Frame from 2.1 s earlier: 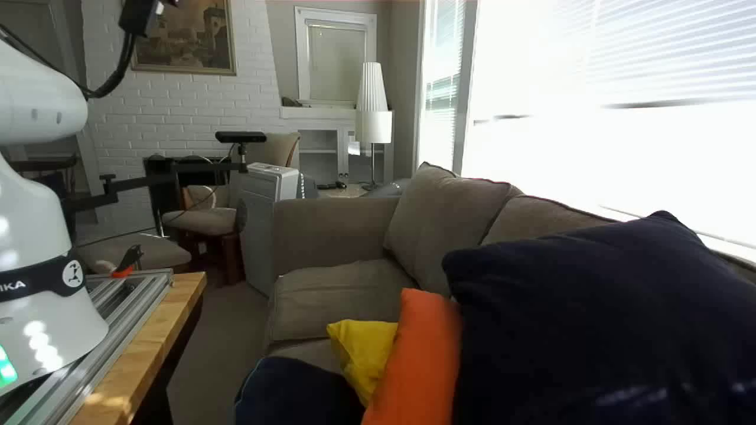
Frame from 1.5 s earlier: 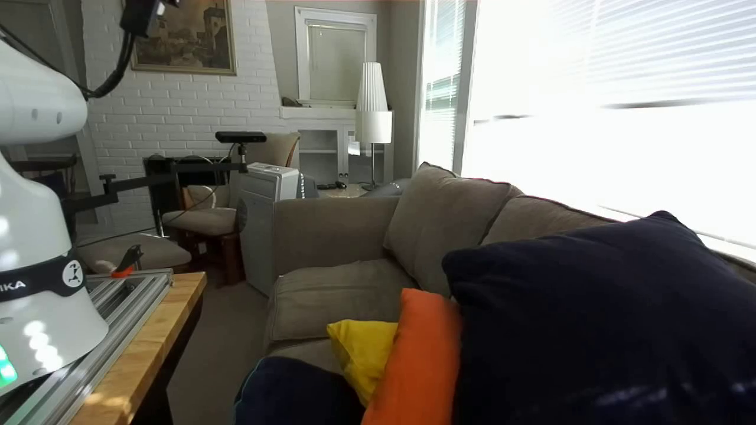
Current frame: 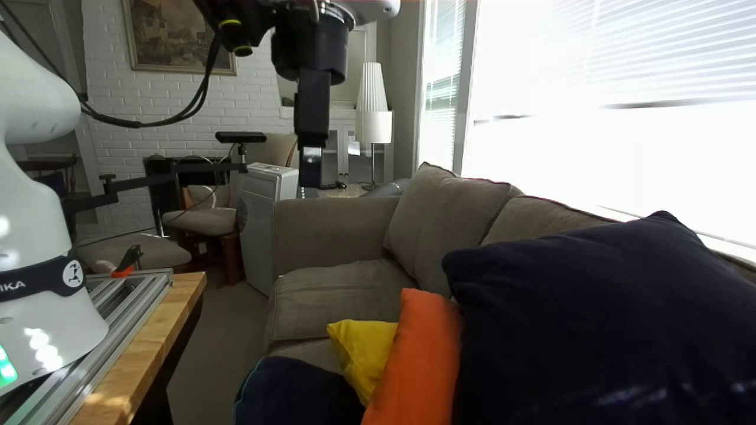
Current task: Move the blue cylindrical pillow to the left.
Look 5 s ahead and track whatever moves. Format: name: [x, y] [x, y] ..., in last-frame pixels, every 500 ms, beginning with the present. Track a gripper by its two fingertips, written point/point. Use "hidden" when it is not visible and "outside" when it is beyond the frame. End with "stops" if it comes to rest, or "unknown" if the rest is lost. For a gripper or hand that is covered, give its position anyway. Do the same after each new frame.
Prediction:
gripper: [311, 185]/[309, 182] [310, 213]/[302, 205] [311, 219]/[300, 209] [322, 266]/[295, 252] [331, 300]/[304, 284] [329, 320]/[311, 302] [329, 320]/[311, 302] [319, 334]/[309, 316] [323, 351]/[321, 334] [319, 368]/[320, 351] [325, 384]/[329, 364]

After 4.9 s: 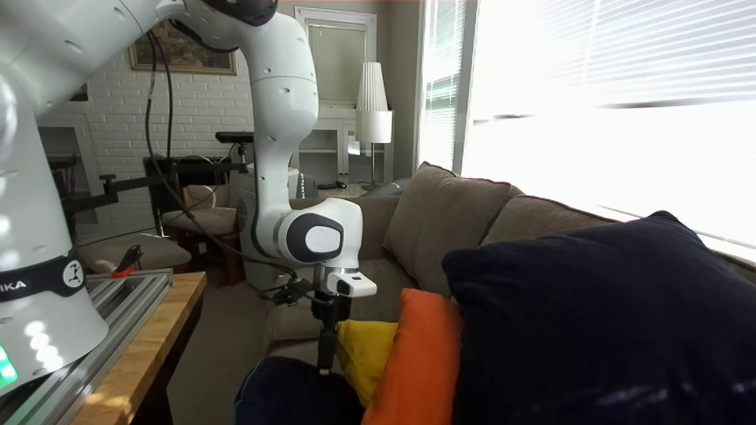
gripper: [323, 383]/[326, 364] [340, 373]/[340, 353] [327, 379]/[321, 360] [308, 386]/[304, 368] [304, 388]/[302, 377] [306, 383]/[306, 382] [321, 374]/[319, 367] [318, 386]/[316, 370] [310, 409]/[310, 391] [311, 415]/[311, 401] [314, 416]/[314, 412]

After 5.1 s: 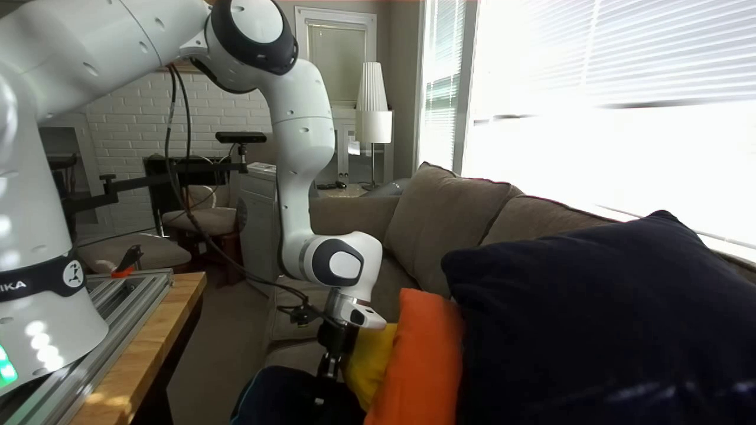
gripper: [315, 414]/[315, 413] [323, 395]/[323, 395] [336, 348]/[336, 347] [323, 339]/[322, 330] [311, 346]/[310, 333] [312, 374]/[310, 362] [326, 382]/[326, 370] [323, 390]/[322, 377] [320, 396]/[319, 385] stops

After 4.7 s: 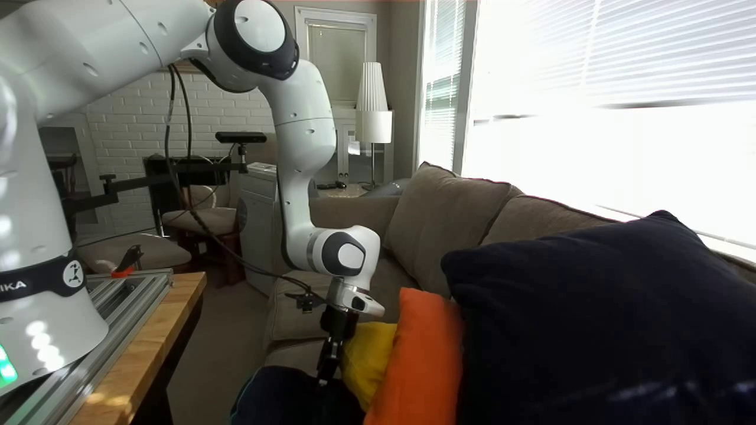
blue cylindrical pillow: [312, 401] [314, 398] [320, 387] [329, 365] [340, 338] [347, 307] [352, 273] [355, 239] [357, 204] [383, 187] [409, 169]
yellow pillow: [378, 364] [379, 361] [382, 353] [390, 335] [397, 318] [408, 303] [416, 296] [419, 297] [417, 308] [389, 342] [361, 375]
orange pillow: [421, 366] [421, 366] [421, 366] [421, 365] [422, 365] [418, 365] [415, 365] [415, 365] [417, 368] [406, 372] [395, 375]
large navy square pillow: [602, 333] [602, 333] [602, 333] [602, 333] [603, 333] [604, 333] [605, 333] [605, 333] [604, 335] [591, 342] [579, 349]
gripper: [319, 395]/[319, 393] [323, 385]/[323, 384] [330, 363]/[330, 362] [344, 333]/[344, 332] [359, 305]/[358, 304] [372, 271]/[372, 270] [379, 240]/[379, 240] [384, 211]/[384, 210] [387, 177]/[387, 177] [397, 142]/[397, 142] [411, 128]/[410, 128]

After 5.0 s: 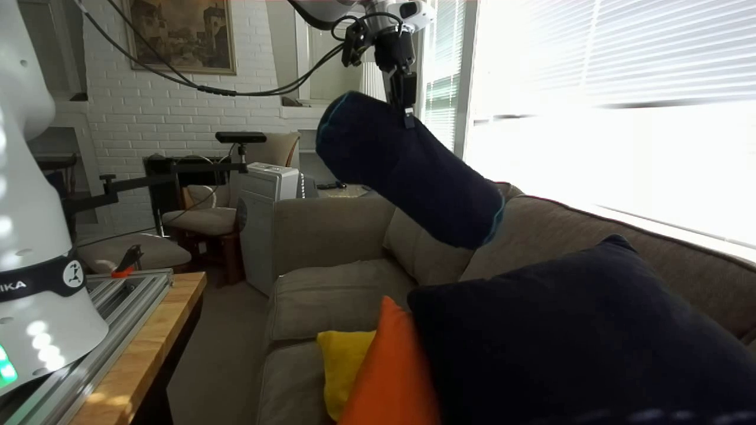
blue cylindrical pillow: [409, 169] [422, 181] [425, 214] [429, 229] [426, 235] [420, 238] [413, 242] [404, 255] [391, 285] [386, 306] [382, 319]
yellow pillow: [361, 375] [361, 375] [361, 375] [361, 375] [361, 375] [361, 375] [361, 375] [361, 375] [361, 376] [361, 383] [361, 391]
gripper: [411, 128]/[410, 128] [416, 139]/[415, 140] [419, 175]/[419, 175] [421, 195]/[420, 195] [414, 201]/[413, 201] [408, 197]/[407, 197] [409, 201]/[408, 201] [406, 220]/[405, 220] [395, 257]/[394, 257] [388, 283]/[387, 284] [381, 299]/[380, 299]

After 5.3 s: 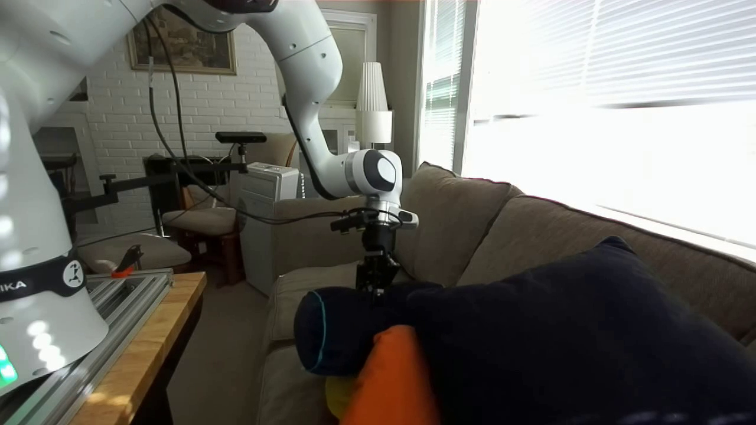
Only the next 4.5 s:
blue cylindrical pillow: [378, 325] [371, 329] [365, 334] [360, 334] [356, 334] [351, 329] [347, 319] [342, 317] [336, 314] [332, 313]
yellow pillow: [360, 394] [359, 398] [358, 402] [358, 403] [358, 403] [358, 395] [360, 385] [360, 382] stops
gripper: [376, 305]/[375, 305] [367, 316]/[363, 315] [371, 316]/[356, 314] [375, 310]/[354, 307] [377, 291]/[358, 289] [375, 251]/[360, 253] [362, 229]/[354, 235] [349, 217]/[345, 224] [345, 206]/[341, 212] [349, 208]/[346, 208]

